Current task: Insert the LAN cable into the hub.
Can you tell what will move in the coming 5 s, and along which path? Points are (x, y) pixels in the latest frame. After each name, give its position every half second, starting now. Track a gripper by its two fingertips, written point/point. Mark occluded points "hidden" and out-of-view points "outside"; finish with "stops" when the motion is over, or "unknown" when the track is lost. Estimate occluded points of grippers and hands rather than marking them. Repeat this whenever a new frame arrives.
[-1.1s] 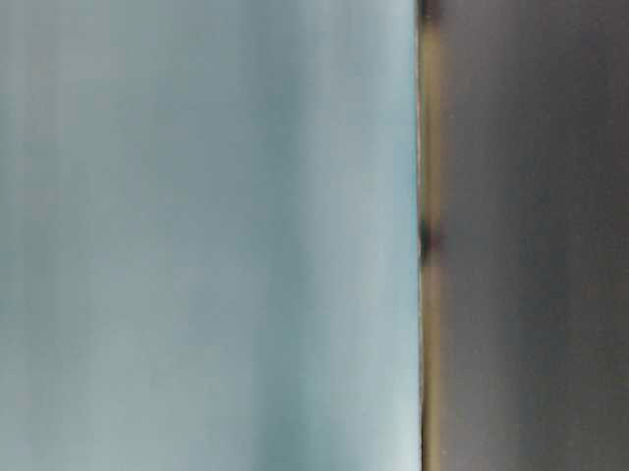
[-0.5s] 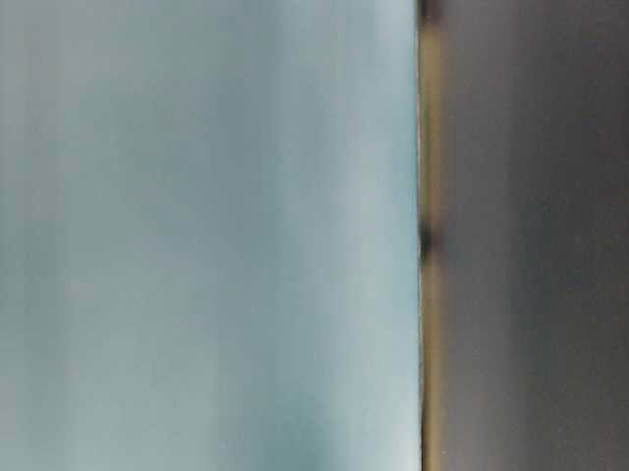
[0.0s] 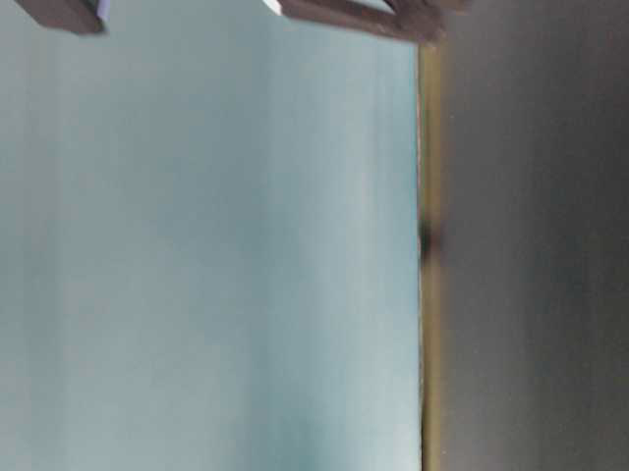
grey USB hub: hidden hidden hidden hidden hidden (599, 362) (580, 378) (560, 392) (546, 384) (540, 375) (539, 365)
blue LAN cable: hidden hidden hidden hidden hidden hidden hidden hidden (626, 170) (602, 143) (599, 153)
left gripper: outside outside outside outside outside (577, 393)/(620, 396) (556, 407)/(598, 415) (535, 420)/(577, 432) (517, 405)/(561, 417) (515, 390)/(556, 403) (513, 380)/(555, 392)
right gripper: (439, 39)/(467, 9) (432, 69)/(460, 38) (432, 91)/(463, 60) (465, 83)/(500, 53) (498, 76)/(538, 47) (533, 79)/(573, 51) (582, 120)/(601, 92) (627, 159)/(627, 133) (627, 156)/(627, 147) (592, 210)/(614, 212) (586, 226)/(606, 227)

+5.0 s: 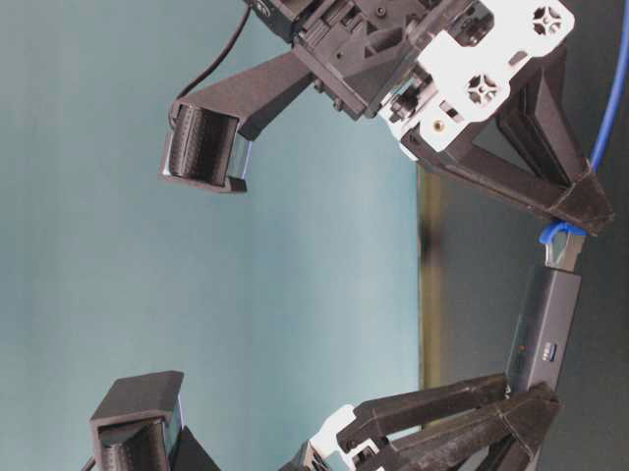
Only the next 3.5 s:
grey USB hub: (539, 365) (547, 365) (567, 363) (548, 356) (567, 372) (565, 375) (557, 369) (560, 372)
blue LAN cable: (599, 152) (606, 171) (613, 169) (604, 136) (612, 190) (609, 196) (605, 166) (606, 159)
left gripper: (513, 380)/(554, 392) (521, 374)/(564, 386) (545, 368)/(590, 381) (526, 359)/(569, 368) (545, 382)/(588, 395) (545, 384)/(588, 396) (537, 377)/(579, 387) (540, 381)/(582, 389)
right gripper: (586, 226)/(605, 227) (596, 227)/(616, 229) (606, 230)/(626, 232) (591, 215)/(612, 217) (597, 141)/(627, 126) (585, 74)/(627, 58) (555, 20)/(605, 1) (525, 12)/(571, 0)

